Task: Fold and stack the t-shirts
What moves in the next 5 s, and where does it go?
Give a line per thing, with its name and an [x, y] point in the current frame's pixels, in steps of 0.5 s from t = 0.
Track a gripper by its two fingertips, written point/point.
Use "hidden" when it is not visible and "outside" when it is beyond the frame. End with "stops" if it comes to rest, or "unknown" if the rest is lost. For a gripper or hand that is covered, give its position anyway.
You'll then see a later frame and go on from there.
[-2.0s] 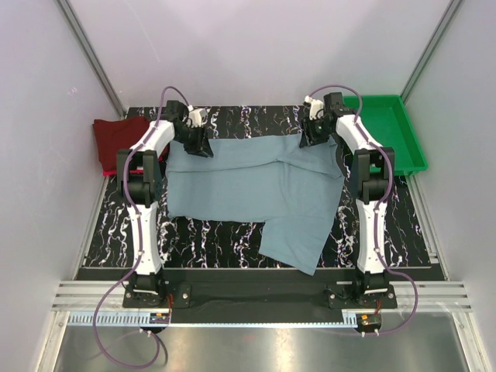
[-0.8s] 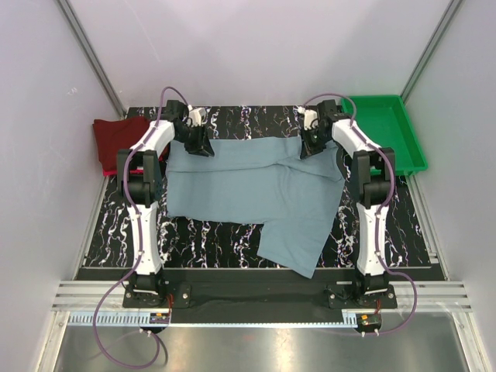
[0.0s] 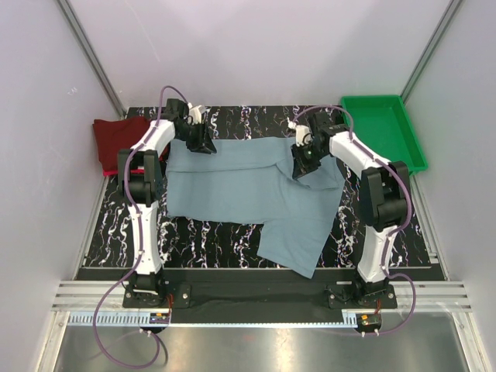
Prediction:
blue-gray t-shirt: [263, 191] [263, 191] [263, 191] [266, 184] stops
robot's left gripper: [211, 152]/[216, 151] [210, 156]/[215, 155] [205, 162]/[211, 162] [199, 145]/[209, 145] [183, 141]/[196, 141] [173, 182]/[184, 178] [170, 203]/[180, 195] [167, 215]/[176, 210] [169, 216]/[177, 211] [170, 212]/[177, 208] [178, 208]/[178, 208]
robot's right gripper: [294, 177]/[294, 177] [290, 153]/[297, 152] [304, 158]/[311, 159] [303, 144]/[311, 145] [304, 138]/[313, 138] [259, 151]/[266, 148] [255, 170]/[263, 169] stops

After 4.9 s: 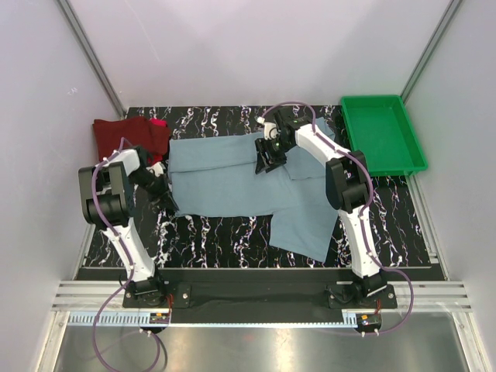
robot's left gripper: [178, 209]/[178, 209] [183, 195]/[183, 195] [180, 193]/[185, 189] [174, 218]/[180, 214] [174, 215]/[180, 210] [176, 209]/[179, 207] [177, 189]/[177, 189] [192, 183]/[193, 183] [189, 179]/[197, 176] [181, 202]/[185, 199] [187, 207]/[194, 201]

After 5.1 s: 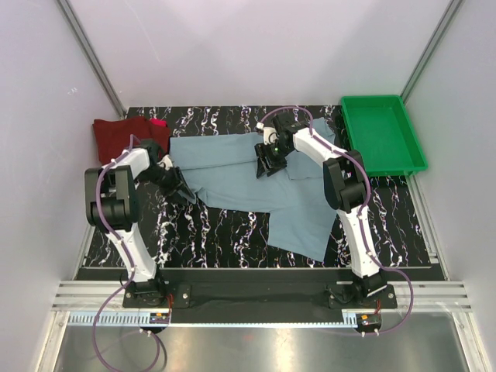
robot's left gripper: [188, 203]/[195, 198] [193, 201]/[200, 196] [196, 200]/[196, 200] [186, 202]/[186, 202] [170, 210]/[170, 210] [156, 219]/[164, 219] [158, 184]/[165, 184] [172, 180]/[179, 181] [180, 172]/[186, 173] [183, 180]/[190, 181] [185, 179]/[191, 180]
robot's right gripper: [258, 178]/[267, 176] [258, 178]/[267, 176] [258, 178]/[267, 176] [258, 178]/[267, 175] [258, 177]/[267, 175] [258, 178]/[267, 175] [276, 179]/[285, 173] [294, 220]/[296, 210] [302, 245]/[302, 236] [310, 269]/[309, 261] [315, 263]/[315, 258]

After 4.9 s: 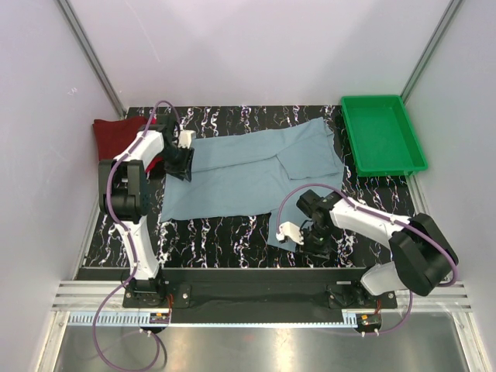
blue-gray t-shirt: [263, 182] [263, 182] [263, 182] [263, 182] [263, 181] [263, 181] [263, 180] [263, 180] [262, 177] [260, 173] [259, 169]
robot's left gripper: [184, 179]/[191, 180] [186, 179]/[192, 179] [185, 181]/[192, 182] [176, 196]/[183, 194] [168, 209]/[175, 206] [155, 218]/[162, 214] [159, 221]/[164, 218] [166, 218]/[166, 218] [163, 201]/[163, 201] [158, 197]/[158, 197] [158, 186]/[158, 186]
robot's right gripper: [315, 266]/[315, 260] [317, 262]/[317, 257] [319, 256]/[319, 256] [317, 244]/[317, 244] [315, 230]/[315, 230] [311, 226]/[311, 226] [313, 225]/[313, 225] [313, 222]/[313, 222] [320, 210]/[320, 210] [324, 193]/[324, 193] [325, 169]/[325, 169]

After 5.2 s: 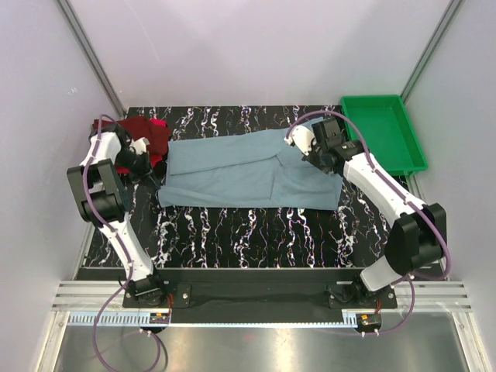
robot's left gripper: [160, 187]/[160, 187] [163, 167]/[163, 167] [167, 165]/[167, 165] [167, 166]/[167, 166] [168, 168]/[168, 168] [169, 169]/[169, 169] [169, 170]/[169, 170] [168, 169]/[168, 169] [167, 172]/[167, 172] [168, 177]/[168, 177] [163, 170]/[163, 170]
robot's right gripper: [324, 163]/[324, 163] [326, 138]/[326, 138] [315, 146]/[322, 139] [329, 155]/[339, 153] [320, 158]/[327, 158] [322, 162]/[327, 163] [324, 165]/[324, 165] [329, 149]/[329, 149] [334, 132]/[334, 132] [335, 128]/[335, 128] [336, 122]/[336, 122]

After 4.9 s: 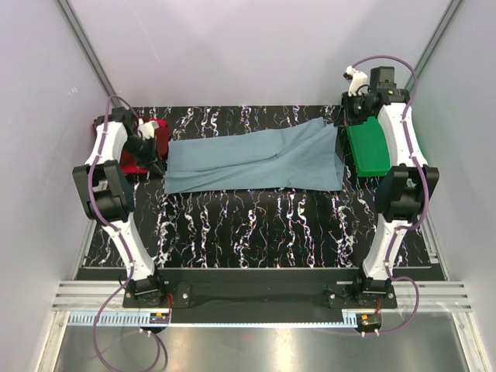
robot's left gripper: [164, 173]/[164, 173] [163, 170]/[163, 170] [165, 160]/[165, 160] [166, 165]/[170, 164] [167, 150]/[175, 147] [189, 165]/[195, 162] [196, 170]/[202, 166] [199, 169]/[205, 166] stops
robot's right gripper: [336, 125]/[336, 125] [330, 125]/[330, 125] [328, 118]/[328, 118] [326, 127]/[326, 127] [316, 131]/[323, 129] [300, 126]/[307, 124] [273, 146]/[281, 143] [280, 149]/[288, 146] [292, 146]/[300, 141] [297, 139]/[304, 134] [302, 144]/[302, 144]

